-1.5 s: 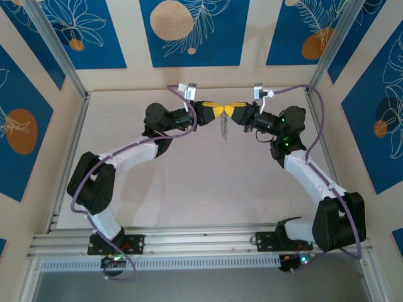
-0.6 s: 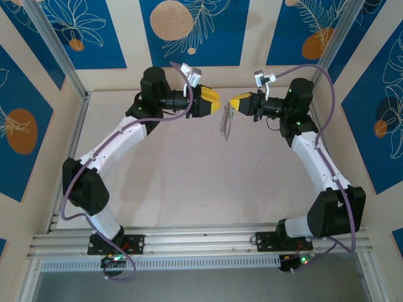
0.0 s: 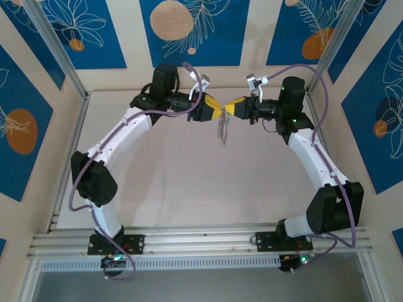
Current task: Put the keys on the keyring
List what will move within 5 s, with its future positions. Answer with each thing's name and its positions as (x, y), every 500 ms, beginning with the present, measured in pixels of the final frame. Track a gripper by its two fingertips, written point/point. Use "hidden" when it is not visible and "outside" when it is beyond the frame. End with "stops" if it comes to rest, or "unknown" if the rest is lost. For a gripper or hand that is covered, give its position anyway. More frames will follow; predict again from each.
metal key holder with small rings: (223, 126) (224, 126) (225, 127) (224, 126) (223, 124) (221, 122) (219, 120) (218, 118) (217, 119) (217, 125) (211, 128)
green-capped key: (227, 118) (227, 119) (227, 119) (226, 117) (225, 115) (225, 114) (225, 112) (226, 110) (226, 110) (227, 110) (225, 114)
robot's left gripper: (220, 108)/(221, 113) (221, 106)/(221, 110) (223, 107)/(223, 110) (225, 109)/(225, 109) (225, 109)/(225, 109) (221, 104)/(221, 104) stops
robot's right gripper: (226, 106)/(226, 106) (224, 107)/(224, 107) (224, 107)/(224, 107) (225, 107)/(225, 106) (234, 106)/(237, 102) (232, 124)/(237, 120) (229, 123)/(235, 117) (220, 115)/(228, 107) (221, 111)/(226, 107) (223, 113)/(223, 113) (221, 119)/(221, 118)

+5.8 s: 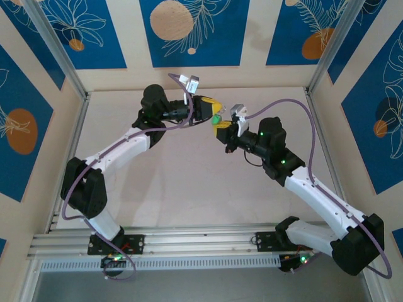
metal key holder with small rings: (203, 118) (209, 125) (216, 123) (222, 120) (223, 119) (224, 120) (223, 122) (221, 123) (224, 123) (216, 123) (215, 121)
green-capped key: (216, 121) (217, 119) (220, 118) (221, 115) (222, 113) (222, 113) (223, 114) stops
robot's right gripper: (213, 126)/(213, 126) (222, 136)/(230, 127) (236, 116)/(242, 111) (233, 101)/(236, 98) (226, 94)/(227, 92) (224, 95)/(225, 93) (224, 97)/(225, 95) (225, 99)/(226, 97) (226, 101)/(227, 98) (225, 102)/(226, 102) (225, 103)/(225, 103)

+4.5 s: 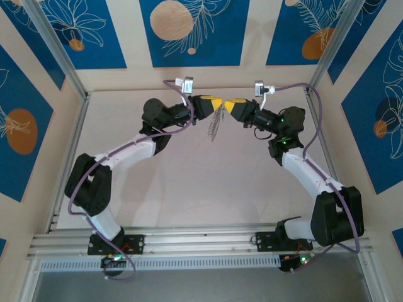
metal key holder with small rings: (216, 123) (215, 121) (219, 123) (222, 126) (225, 128) (222, 131) (219, 132) (221, 133) (224, 132) (224, 124) (224, 117)
green-capped key: (222, 115) (222, 116) (222, 118) (224, 121) (225, 125) (223, 126) (221, 127) (223, 127) (225, 126) (228, 119) (230, 112)
robot's left gripper: (221, 101)/(221, 101) (222, 101)/(222, 101) (223, 101)/(224, 103) (215, 102)/(218, 108) (217, 105)/(219, 112) (218, 110)/(219, 116) (220, 113)/(220, 116) (221, 116)/(221, 116) (224, 115)/(224, 115) (225, 99)/(225, 100) (226, 100)/(226, 100)
robot's right gripper: (225, 102)/(226, 102) (225, 103)/(225, 103) (227, 105)/(227, 105) (230, 106)/(230, 106) (227, 111)/(227, 111) (224, 115)/(224, 115) (222, 116)/(222, 116) (222, 116)/(222, 116) (235, 112)/(237, 108) (235, 122)/(239, 120) (229, 121)/(235, 116)

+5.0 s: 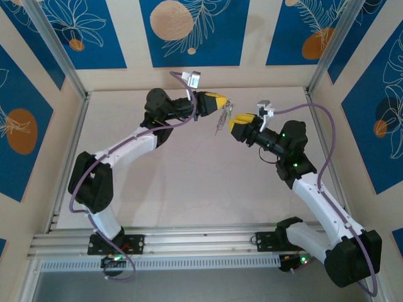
robot's right gripper: (229, 121)/(235, 116) (226, 112)/(232, 107) (228, 112)/(229, 111) (226, 115)/(226, 115) (221, 120)/(224, 117) (242, 117)/(246, 113) (239, 106)/(241, 104) (235, 105)/(235, 105) (231, 106)/(232, 106) (233, 109)/(233, 109) (229, 112)/(229, 111)

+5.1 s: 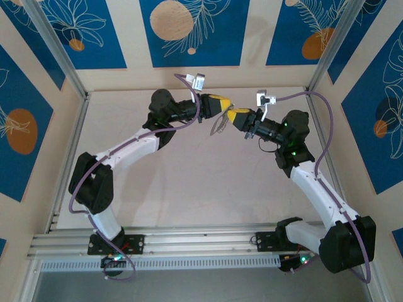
metal key holder with small rings: (221, 121) (226, 122) (229, 123) (231, 123) (230, 123) (228, 122) (226, 121) (225, 123) (225, 127) (222, 128) (221, 128)
robot's left gripper: (230, 102)/(230, 102) (230, 102)/(230, 102) (230, 102)/(230, 102) (231, 102)/(231, 102) (231, 102)/(231, 102) (231, 101)/(231, 101) (225, 101)/(226, 106) (216, 96)/(218, 104) (219, 105)/(219, 111) (223, 108)/(224, 112) (225, 111)/(225, 111)
robot's right gripper: (229, 112)/(229, 112) (237, 112)/(237, 112) (239, 108)/(240, 107) (236, 104)/(238, 102) (234, 104)/(235, 103) (233, 103)/(233, 103) (232, 99)/(232, 99) (230, 105)/(230, 104) (228, 109)/(228, 109) stops

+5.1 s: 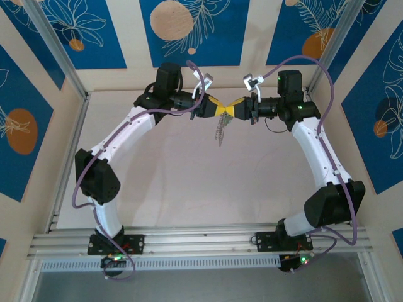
metal key holder with small rings: (221, 128) (227, 127) (228, 123) (225, 122) (221, 122) (220, 125) (216, 126) (222, 126) (213, 129) (211, 127) (226, 127)
green-capped key: (227, 120) (230, 120) (231, 115) (232, 114) (232, 112) (232, 110) (229, 112) (233, 110) (228, 116) (226, 118) (231, 119)
robot's left gripper: (225, 111)/(225, 111) (228, 111)/(228, 111) (228, 105)/(228, 105) (230, 106)/(230, 106) (231, 106)/(231, 106) (231, 105)/(231, 105) (229, 103)/(229, 103) (230, 106)/(230, 106) stops
robot's right gripper: (226, 109)/(226, 109) (240, 113)/(243, 108) (232, 127)/(237, 122) (231, 120)/(237, 115) (227, 117)/(231, 113) (227, 116)/(228, 116) (222, 116)/(222, 116) (229, 115)/(229, 114) (222, 122)/(222, 122) (220, 125)/(220, 124) (228, 123)/(232, 118)

